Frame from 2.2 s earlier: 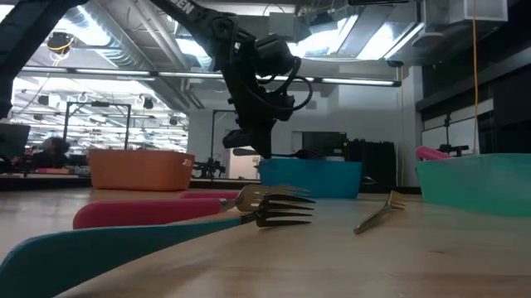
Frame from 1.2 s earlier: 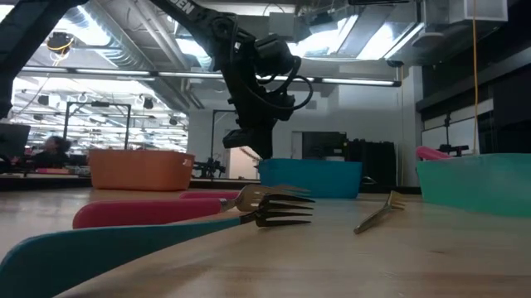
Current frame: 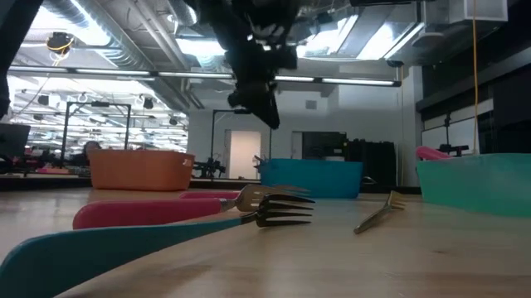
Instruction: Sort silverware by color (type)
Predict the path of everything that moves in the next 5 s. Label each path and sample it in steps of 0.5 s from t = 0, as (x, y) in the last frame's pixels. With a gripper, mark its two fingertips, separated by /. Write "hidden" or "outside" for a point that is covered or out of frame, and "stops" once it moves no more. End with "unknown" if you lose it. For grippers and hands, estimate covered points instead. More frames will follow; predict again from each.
pink-handled silver fork: (244, 195) (244, 195) (244, 195) (244, 195) (244, 195) (244, 195) (244, 195) (243, 195) (244, 195) (245, 195) (258, 164)
robot's left gripper: (278, 124)/(277, 128) (267, 108)/(271, 106) (257, 82)/(262, 73) (233, 15)/outside outside outside outside outside outside outside outside
robot's right gripper: (355, 2)/(351, 4) (356, 4)/(352, 6) (358, 1)/(353, 3) outside/(307, 1) (249, 94)/(247, 98) (251, 159)/(247, 160) (253, 169)/(247, 170) (255, 199)/(249, 198) (256, 206)/(251, 204) (254, 205)/(253, 205) (263, 189)/(263, 189)

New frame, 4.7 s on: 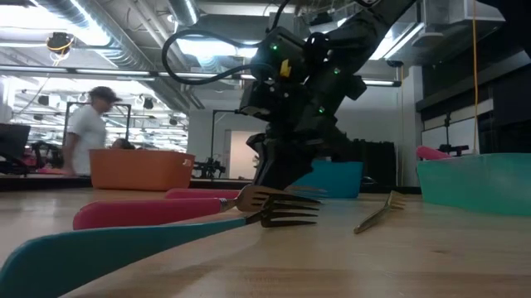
pink-handled silver fork: (245, 195) (266, 144) (297, 68) (371, 32) (412, 77) (440, 115) (460, 135) (471, 149) (476, 162) (476, 170) (473, 171)
robot's left gripper: outside outside outside (245, 18)/(251, 9) (248, 24)/(255, 16) stops
robot's right gripper: (254, 204)/(254, 203) (270, 160)/(270, 160) (303, 74)/(303, 74) (366, 39)/(366, 39) (406, 81)/(406, 81) (429, 118)/(429, 119) (448, 138)/(448, 138) (462, 146)/(462, 147) (475, 169)/(475, 169) (478, 172)/(478, 172) (476, 173)/(482, 173)

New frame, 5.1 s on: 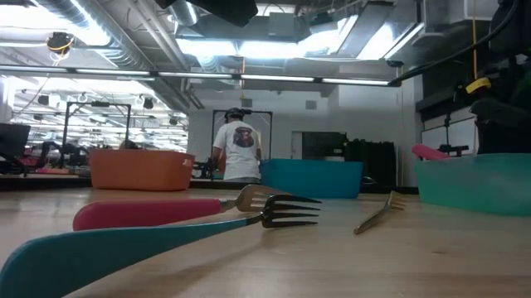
teal-handled black fork: (154, 239) (154, 239) (154, 239) (154, 239) (178, 243) (199, 246) (203, 247) (203, 247) (203, 248) stops
robot's left gripper: (248, 24)/(255, 16) (279, 19)/(289, 2) (261, 123)/(276, 110) (253, 168)/(269, 159) (249, 207)/(266, 201) (250, 231)/(267, 228) (273, 214)/(294, 206) (284, 219)/(306, 211) (272, 226)/(292, 220) (259, 253)/(278, 250) (262, 253)/(264, 253)

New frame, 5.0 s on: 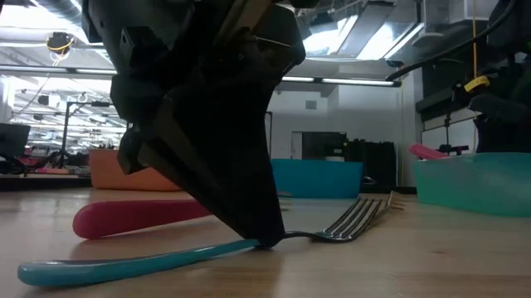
teal-handled black fork: (201, 252) (248, 226) (295, 201) (310, 189) (277, 199) (250, 207) (248, 211) (247, 211) (244, 211) (273, 159) (300, 106)
robot's left gripper: (262, 253)/(264, 253) (266, 248)/(266, 248) (305, 215)/(305, 215) (334, 184)/(334, 184) (304, 195)/(304, 195) (271, 206)/(271, 206) (269, 213)/(269, 213) (267, 214)/(267, 214) (260, 219)/(268, 221) (286, 198)/(287, 198) (306, 89)/(306, 89)

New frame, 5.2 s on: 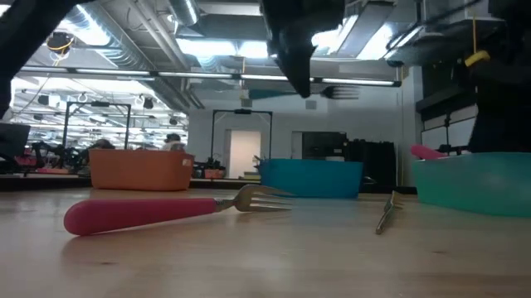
teal-handled black fork: (304, 93) (297, 113) (301, 149) hidden hidden hidden hidden hidden hidden hidden hidden
robot's left gripper: (305, 95)/(305, 95) (299, 114)/(299, 114) (299, 154)/(299, 154) (302, 157)/(302, 159) (305, 153)/(304, 156) (307, 118)/(306, 120) (278, 37)/(277, 35) outside outside (219, 74)/(220, 73) (228, 110)/(229, 107)
robot's right gripper: (472, 153)/(478, 156) (427, 84)/(428, 93) (408, 54)/(407, 65) (407, 54)/(406, 65) (407, 54)/(406, 65) (399, 35)/(396, 49) outside/(366, 10) (361, 12)/(346, 27) (391, 128)/(370, 126) (394, 190)/(372, 185) (405, 217)/(381, 209)

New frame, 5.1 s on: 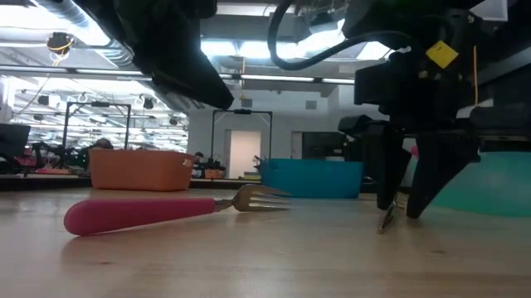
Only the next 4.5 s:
gold fork: (389, 213) (386, 212) (375, 207) (371, 176) (359, 70) (337, 6) (316, 4) (309, 5) stops
robot's left gripper: (231, 107)/(232, 104) (235, 102)/(237, 98) (239, 98)/(241, 93) (256, 74)/(258, 67) outside outside outside outside outside outside
robot's right gripper: (403, 216)/(380, 209) (400, 217)/(383, 211) (388, 213)/(387, 212) (391, 188)/(390, 188) (364, 75)/(364, 75) outside outside outside stops

